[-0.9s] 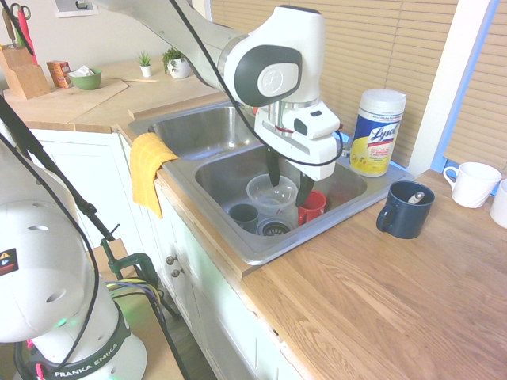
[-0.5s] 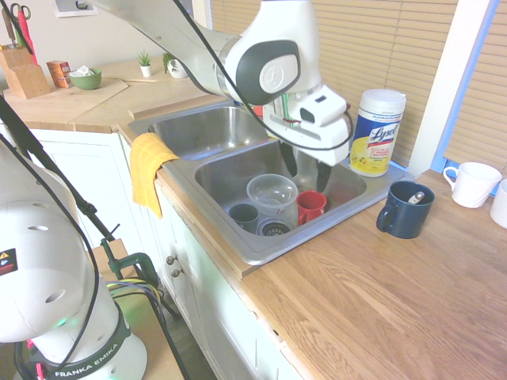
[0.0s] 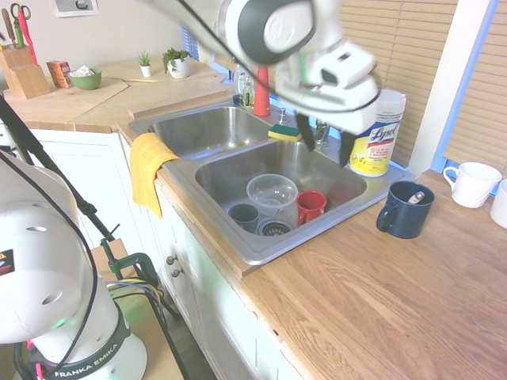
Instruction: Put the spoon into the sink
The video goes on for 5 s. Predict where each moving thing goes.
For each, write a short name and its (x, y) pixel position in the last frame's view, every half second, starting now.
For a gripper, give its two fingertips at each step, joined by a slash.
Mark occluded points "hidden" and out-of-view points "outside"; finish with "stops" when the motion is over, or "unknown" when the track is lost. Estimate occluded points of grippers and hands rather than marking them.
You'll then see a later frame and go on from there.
gripper: (346, 160)/(316, 145) (396, 159)/(359, 143) (433, 156)/(386, 145) (435, 170)/(386, 162) (433, 184)/(386, 177) (430, 190)/(385, 184) (442, 195)/(396, 188) (449, 199)/(401, 192) (443, 205)/(402, 198) (430, 201)/(410, 198) (420, 200)/(418, 200)

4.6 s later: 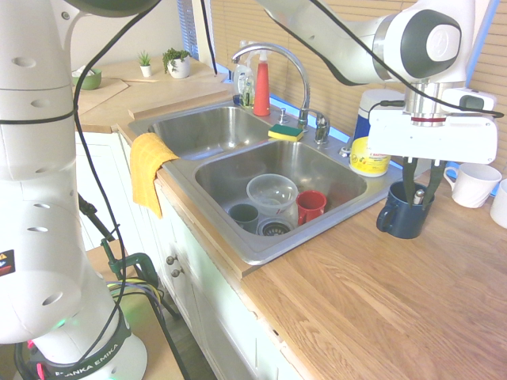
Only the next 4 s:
metal spoon: (411, 207) (416, 202) (421, 197) (376, 186) (330, 174) (296, 172) (280, 196) (283, 213) (282, 224)
gripper: (429, 202)/(409, 198) (420, 201)/(419, 200) (424, 185)/(423, 185) (417, 166)/(415, 166) (353, 151)/(352, 151) (291, 164)/(289, 164) (281, 189)/(280, 189) (283, 208)/(282, 208) (283, 224)/(282, 224)

